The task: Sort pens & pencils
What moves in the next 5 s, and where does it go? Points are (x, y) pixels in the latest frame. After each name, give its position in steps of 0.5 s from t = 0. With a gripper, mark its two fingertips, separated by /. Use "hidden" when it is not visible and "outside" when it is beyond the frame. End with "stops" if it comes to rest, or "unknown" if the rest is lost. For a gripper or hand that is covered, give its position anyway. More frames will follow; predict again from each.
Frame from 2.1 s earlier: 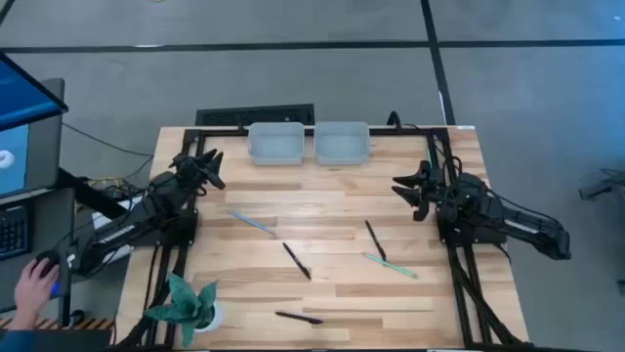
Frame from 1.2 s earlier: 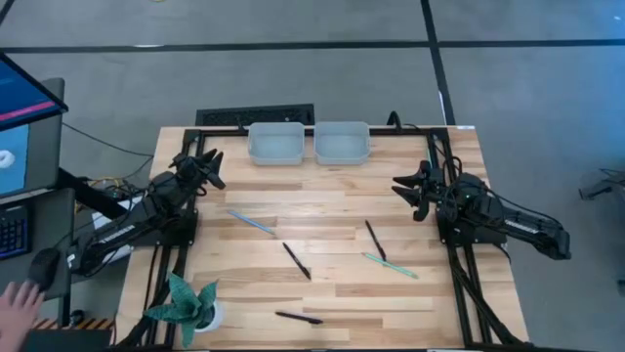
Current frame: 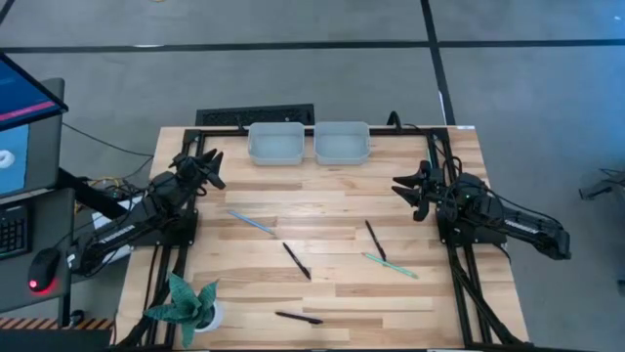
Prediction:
robot's right gripper: (391, 187)/(392, 179) (391, 187)/(392, 179) (391, 187)/(392, 179) (391, 187)/(392, 179) (392, 184)/(393, 175) (406, 170)/(406, 162) (413, 165)/(413, 157) (419, 162)/(419, 151) (423, 151)/(426, 138) (399, 147)/(404, 136) (383, 171)/(388, 165)

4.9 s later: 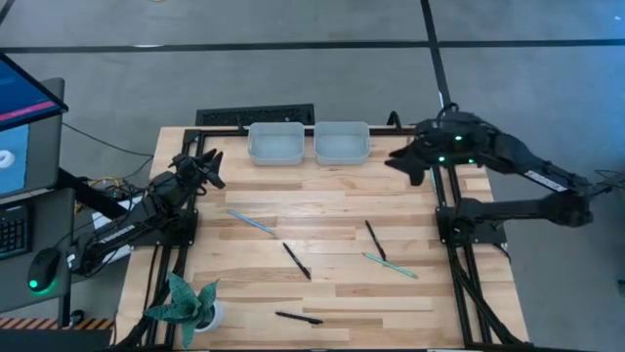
robot's right gripper: (385, 165)/(389, 157) (375, 191)/(383, 184) (378, 210)/(386, 203) (376, 224)/(385, 215) (377, 243)/(384, 234) (382, 259)/(389, 249) (385, 265)/(392, 255) (390, 270)/(395, 258) (383, 266)/(388, 254) (384, 267)/(388, 258) (384, 266)/(386, 263)

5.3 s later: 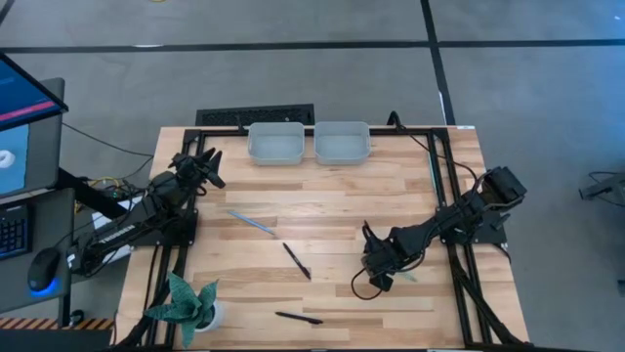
green pencil: (391, 267) (389, 265) (387, 264) (378, 251) hidden hidden (351, 142) (348, 133) (345, 144) (345, 149) (344, 150)
robot's right gripper: (385, 266)/(385, 264) (383, 266)/(384, 264) (379, 264)/(380, 262) (376, 251)/(377, 249) (357, 218)/(358, 216) (346, 167)/(346, 165) (341, 128)/(342, 126) (339, 125)/(340, 123) (342, 142)/(343, 140) stops

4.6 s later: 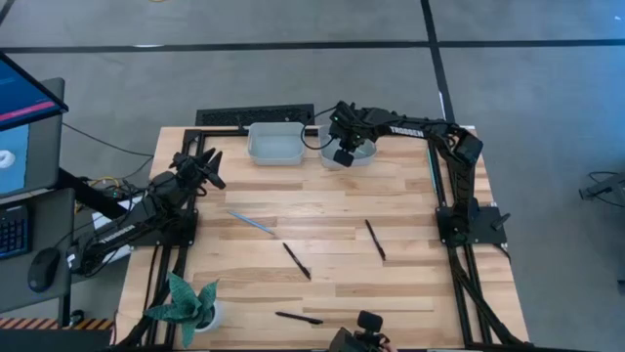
robot's right gripper: (344, 144)/(345, 142) (344, 145)/(345, 142) (347, 137)/(349, 134) (364, 135)/(367, 133) (379, 155)/(382, 152) (372, 175)/(374, 172) (364, 187)/(366, 184) (375, 203)/(379, 198) (376, 233)/(386, 222) (369, 235)/(381, 224) (368, 237)/(380, 227)

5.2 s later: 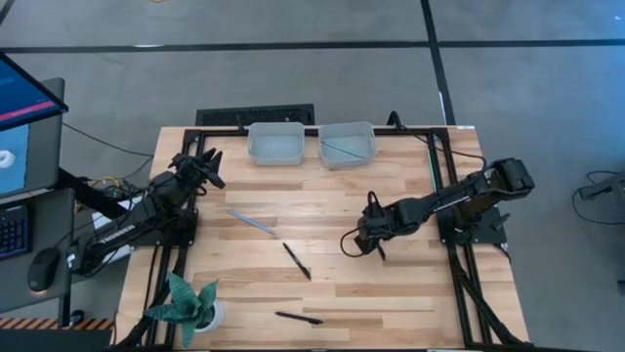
robot's right gripper: (367, 239)/(379, 230) (367, 239)/(379, 231) (370, 239)/(382, 230) (373, 240)/(385, 232) (373, 241)/(385, 232) (374, 241)/(385, 232) (376, 238)/(383, 232) stops

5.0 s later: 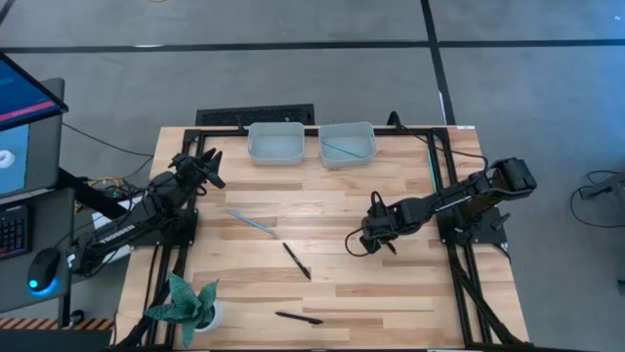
black pen: (381, 237) (381, 237) (375, 237) (357, 221) (339, 201) (320, 163) (313, 132) (313, 127) stops
robot's left gripper: (217, 150)/(222, 152) (217, 150)/(222, 152) (217, 150)/(222, 152) (217, 150)/(222, 152) (217, 150)/(222, 152) (217, 150)/(222, 152) (217, 150)/(222, 152) (217, 150)/(222, 152) (222, 151)/(228, 156) (234, 164)/(238, 173) (232, 161)/(236, 168)
robot's right gripper: (379, 236)/(382, 234) (379, 235)/(382, 233) (372, 235)/(374, 233) (355, 229)/(358, 227) (336, 201)/(338, 198) (315, 161)/(317, 158) (307, 123)/(309, 120) (309, 117)/(311, 114) (308, 119)/(310, 116) (308, 119)/(310, 117) (306, 124)/(308, 122)

